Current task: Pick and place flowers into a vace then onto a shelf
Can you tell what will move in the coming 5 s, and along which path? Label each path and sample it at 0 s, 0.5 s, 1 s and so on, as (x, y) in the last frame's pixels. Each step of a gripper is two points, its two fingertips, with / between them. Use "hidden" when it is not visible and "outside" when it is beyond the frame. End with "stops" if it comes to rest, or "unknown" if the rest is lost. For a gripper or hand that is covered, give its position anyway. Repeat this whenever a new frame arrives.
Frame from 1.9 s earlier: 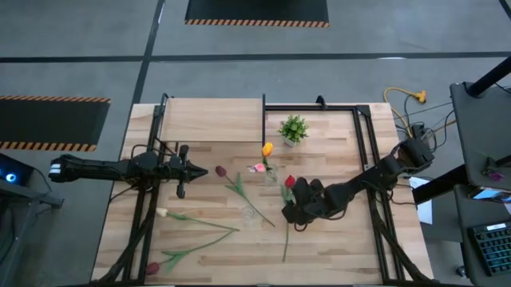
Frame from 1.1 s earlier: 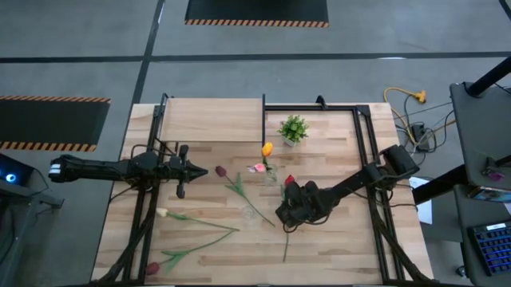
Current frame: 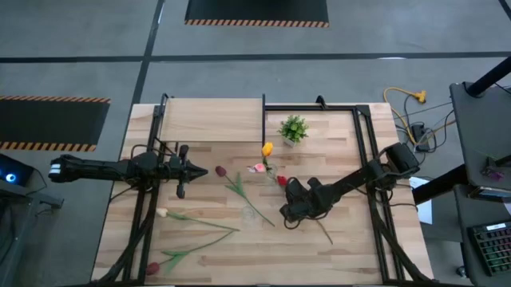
red tulip: (303, 206) (314, 201) (308, 190) (301, 172) (301, 151) (297, 146) (289, 147) (280, 147) (277, 151) (278, 156) (280, 160)
robot's right gripper: (295, 198)/(295, 198) (301, 191)/(301, 191) (297, 183)/(297, 183) (292, 167)/(292, 167) (298, 148)/(298, 148) (291, 134)/(291, 134) (277, 133)/(277, 133) (271, 140)/(271, 140) (273, 151)/(273, 151) (268, 157)/(268, 156) (271, 162)/(274, 151)

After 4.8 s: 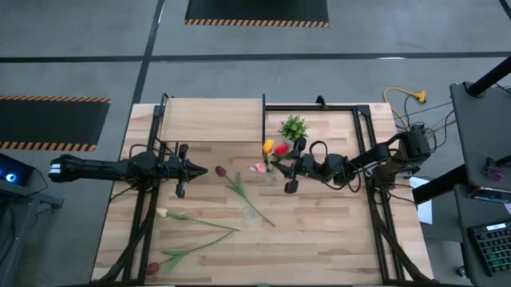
robot's left gripper: (207, 171)/(207, 171) (207, 171)/(207, 171) (207, 171)/(207, 171) (207, 171)/(207, 171) (207, 171)/(207, 171) (207, 171)/(207, 171) (207, 171)/(207, 171) (207, 168)/(207, 169) (208, 162)/(206, 169) (210, 164)/(209, 165) (214, 165)/(218, 168)
robot's right gripper: (270, 160)/(271, 155) (274, 166)/(277, 152) (290, 171)/(292, 157) (304, 188)/(303, 175) (314, 182)/(312, 170) (314, 172)/(314, 161) (319, 163)/(321, 152) (326, 159)/(328, 148) stops

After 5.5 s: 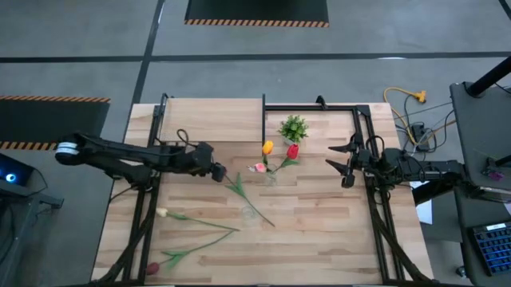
dark purple tulip: (242, 194) (242, 194) (242, 194) (238, 195) (233, 196) (229, 198) (227, 190) (228, 175) (224, 158) (218, 164) (218, 177)
clear glass vase: (249, 215) (249, 215) (249, 215) (244, 221) (240, 226) (235, 231) (227, 234) stops
robot's left gripper: (218, 165)/(225, 168) (218, 177)/(227, 175) (223, 178)/(232, 175) (227, 181)/(236, 179) (226, 178)/(229, 178) (224, 175)/(224, 175) (225, 167)/(225, 167) (228, 151)/(229, 151) (220, 137)/(220, 137) (210, 145)/(210, 145) (210, 159)/(210, 159)

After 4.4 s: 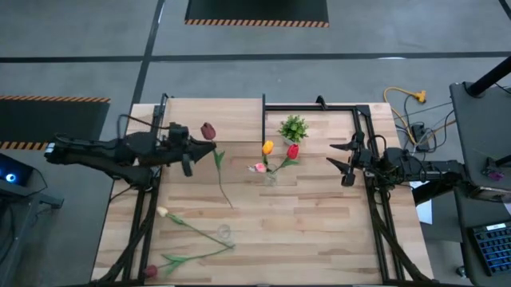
dark purple tulip: (218, 161) (218, 175) (219, 188) (220, 201) (220, 209) (224, 211) (227, 209) stops
robot's left gripper: (211, 142)/(211, 142) (209, 155)/(209, 155) (216, 174)/(216, 174) (219, 186)/(219, 187) (220, 203)/(220, 203) (220, 203)/(220, 204) (219, 196)/(216, 209) (211, 198)/(212, 204) (185, 210)/(195, 207) (182, 223)/(193, 222) (177, 227)/(188, 226)

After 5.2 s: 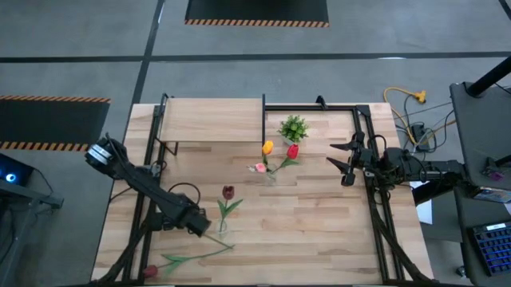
cream white tulip: (192, 227) (192, 226) (194, 223) (195, 222) (190, 223) (187, 222) (187, 214) (193, 191) (204, 162) (216, 179) (221, 191)
robot's left gripper: (176, 227)/(187, 225) (177, 219)/(188, 217) (180, 213)/(190, 211) (181, 213)/(190, 211) (187, 209)/(189, 209) (187, 208)/(189, 208) (188, 204)/(188, 204) (198, 178)/(198, 178) (201, 154)/(201, 154) (212, 174)/(212, 174) (222, 184)/(222, 184)

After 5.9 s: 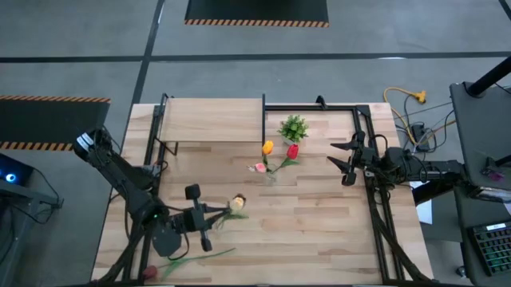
cream white tulip: (228, 212) (224, 206) (219, 200) stops
robot's left gripper: (226, 207)/(226, 207) (224, 202)/(225, 208) (216, 192)/(220, 206) (214, 204)/(213, 220) (211, 219)/(208, 231) (187, 231)/(195, 232) (169, 246)/(181, 246) (173, 260)/(185, 261) (173, 264)/(181, 270) (182, 258)/(183, 268) (180, 255)/(177, 265)

